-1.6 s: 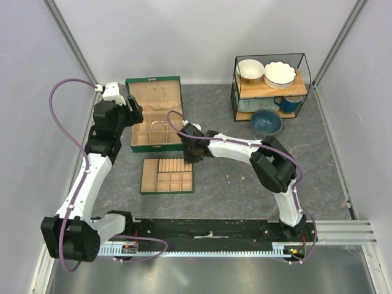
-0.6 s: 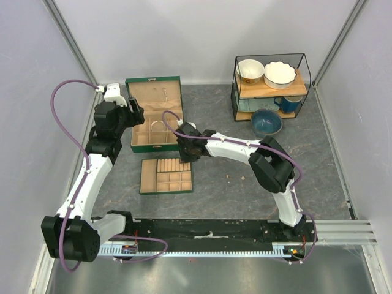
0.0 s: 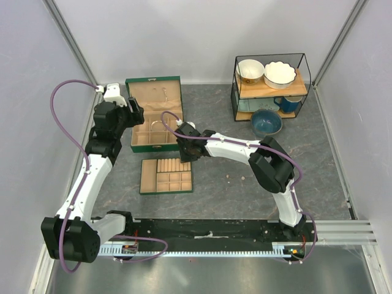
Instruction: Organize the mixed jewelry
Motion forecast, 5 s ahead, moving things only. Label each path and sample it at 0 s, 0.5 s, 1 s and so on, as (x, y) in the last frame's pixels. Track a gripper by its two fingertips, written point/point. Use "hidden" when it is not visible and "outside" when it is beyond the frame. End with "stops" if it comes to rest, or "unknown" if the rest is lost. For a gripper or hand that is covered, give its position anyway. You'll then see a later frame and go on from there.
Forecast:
gold ring: hidden hidden (247, 162) (247, 162) (247, 162) (247, 162) (247, 162) (247, 162) (247, 162) (247, 163) (239, 158)
robot's left gripper: (127, 110)/(142, 108) (127, 111)/(142, 109) (134, 111)/(149, 111) (145, 112)/(159, 116) (149, 115)/(162, 119) (148, 115)/(161, 119) (148, 115)/(161, 118) (148, 114)/(161, 118) (147, 114)/(161, 118) (148, 115)/(161, 119) (151, 118)/(164, 122)
robot's right gripper: (182, 161)/(185, 161) (181, 160)/(185, 159) (183, 144)/(190, 142) (233, 144)/(238, 141) (249, 154)/(254, 151) (246, 160)/(250, 157) (244, 162)/(248, 160) (243, 164)/(246, 162) (243, 164)/(246, 163) (243, 164)/(245, 163) (240, 162)/(240, 162)

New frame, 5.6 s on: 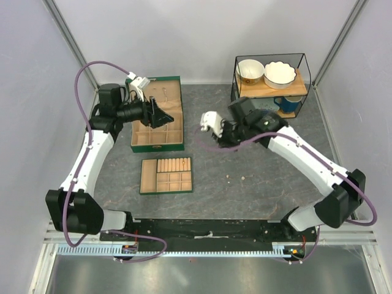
robot's left gripper: (165, 114)/(173, 119) (176, 124)/(182, 127) (183, 132)/(189, 137) (180, 140)/(187, 146) (184, 145)/(191, 152) (186, 150)/(193, 157) (189, 152)/(193, 157) (189, 154)/(192, 157) stops
robot's right gripper: (219, 145)/(219, 145) (216, 144)/(216, 144) (202, 162)/(202, 162) (203, 165)/(203, 165) (198, 163)/(198, 163) (196, 161)/(196, 161) (194, 160)/(194, 160) stops

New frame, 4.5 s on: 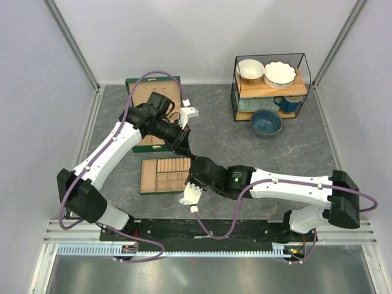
robot's left gripper: (191, 155)/(192, 156) (192, 155)/(192, 155) (192, 154)/(192, 154) (190, 152)/(190, 152) (184, 124)/(184, 124) (188, 109)/(188, 109) (186, 108)/(186, 108) stops
robot's right gripper: (192, 157)/(192, 157) (193, 157)/(193, 157) (193, 157)/(193, 157) (199, 161)/(190, 155) (180, 141)/(177, 127) (218, 74)/(229, 61) (221, 95)/(226, 90) (200, 108)/(203, 102) (191, 111)/(193, 106) (188, 112)/(189, 109) (187, 110)/(187, 110)

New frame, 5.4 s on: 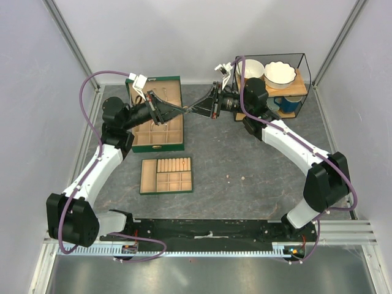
gold ring: (186, 110) (187, 114) (195, 115) (177, 148) (179, 153) (180, 160) stops
robot's left gripper: (185, 109)/(185, 109) (174, 106)/(178, 107) (153, 99)/(158, 99) (135, 98)/(143, 96) (126, 98)/(134, 96) (125, 99)/(133, 96) (125, 100)/(133, 97) stops
robot's right gripper: (187, 110)/(187, 110) (189, 113)/(189, 113) (196, 114)/(196, 113) (179, 147)/(179, 147) (180, 153)/(180, 153) (182, 160)/(182, 160) stops

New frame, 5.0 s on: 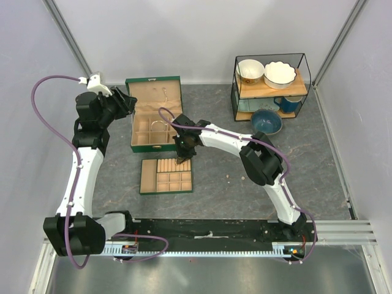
green jewelry tray with tan compartments: (166, 176) (167, 176) (167, 176) (170, 175) (177, 174) stops
gold ring: (178, 162) (178, 162) (178, 162) (182, 161) (188, 160) (190, 160) (189, 160) stops
thin ring with small stone: (184, 162) (184, 162) (184, 162) (188, 161) (194, 160) stops
robot's right gripper: (179, 162)/(179, 162) (179, 162)/(179, 162) (179, 161)/(179, 161) (183, 160)/(183, 160) (191, 159)/(191, 159) (191, 159)/(191, 159) (188, 160)/(191, 159) (188, 160)/(189, 160) (188, 160)/(188, 160) stops

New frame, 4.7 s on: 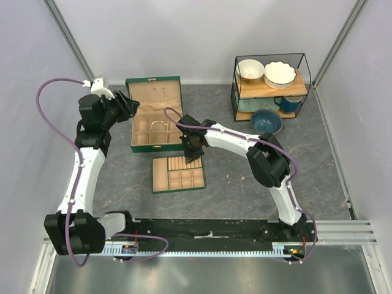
thin ring with small stone: (194, 160) (192, 159) (190, 157) (189, 154) stops
robot's left gripper: (130, 104)/(138, 102) (131, 105)/(138, 102) (132, 105)/(139, 103) (133, 105)/(140, 103) (133, 105)/(141, 103) (133, 106)/(141, 103) (137, 106)/(145, 105) (145, 112)/(157, 115) (145, 115)/(159, 120) stops
robot's right gripper: (188, 162)/(188, 162) (185, 160)/(185, 160) (184, 158)/(185, 158) (182, 156)/(183, 156) (179, 156)/(184, 155) (180, 153)/(183, 153) (181, 143)/(187, 140) (226, 152)/(237, 142) (231, 173)/(239, 163) (225, 177)/(231, 168) (225, 179)/(229, 171)

